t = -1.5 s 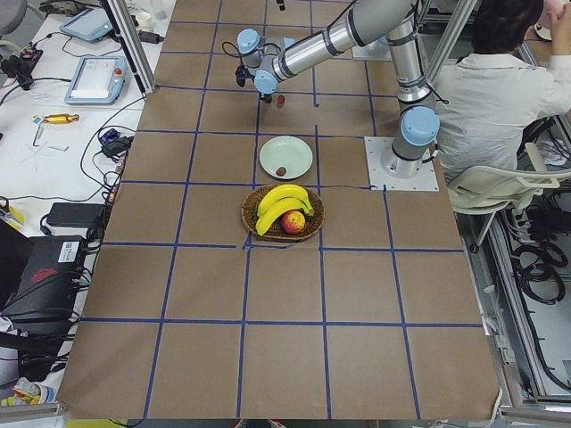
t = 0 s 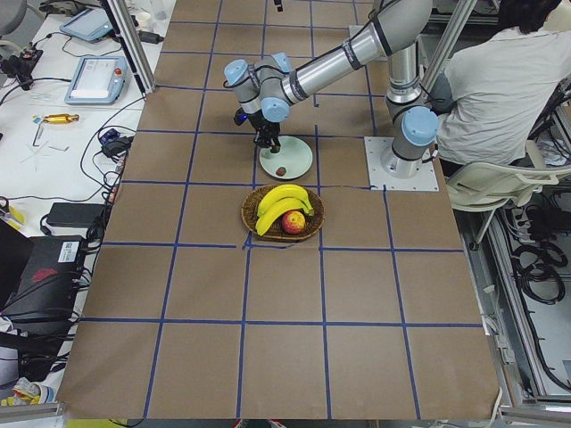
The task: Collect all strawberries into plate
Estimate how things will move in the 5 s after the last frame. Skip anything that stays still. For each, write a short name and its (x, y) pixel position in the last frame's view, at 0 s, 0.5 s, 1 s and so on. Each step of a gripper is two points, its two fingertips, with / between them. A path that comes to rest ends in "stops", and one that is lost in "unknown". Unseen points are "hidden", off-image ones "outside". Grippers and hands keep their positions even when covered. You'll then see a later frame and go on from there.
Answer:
red strawberry: (274, 149) (282, 153) (290, 157) (297, 161) stops
red strawberry: hidden hidden hidden (281, 100) (281, 100) (281, 100) (278, 100) (275, 100) (272, 115) (271, 135) (269, 155)
robot's left gripper: (274, 152)/(278, 147) (273, 155)/(282, 143) (261, 131)/(270, 115) (266, 104)/(269, 87) (276, 102)/(278, 85) (278, 106)/(280, 91) (280, 103)/(281, 97) (277, 103)/(278, 98) (268, 116)/(271, 111) (270, 142)/(274, 137) (272, 150)/(279, 140)

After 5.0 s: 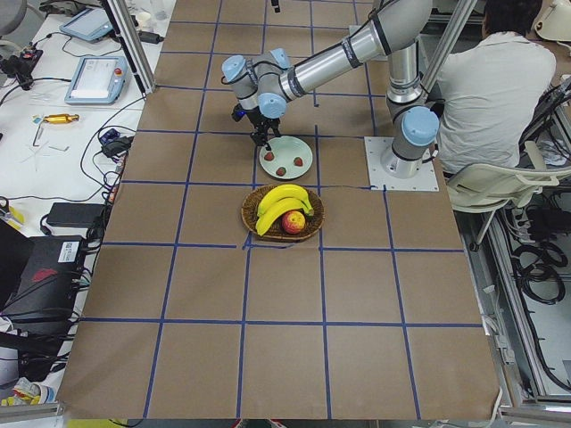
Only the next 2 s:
robot's left gripper: (271, 150)/(279, 140) (260, 135)/(270, 120) (254, 100)/(257, 84) (268, 73)/(271, 57) (283, 66)/(285, 51)
robot's right gripper: (278, 14)/(279, 1) (279, 12)/outside outside outside outside

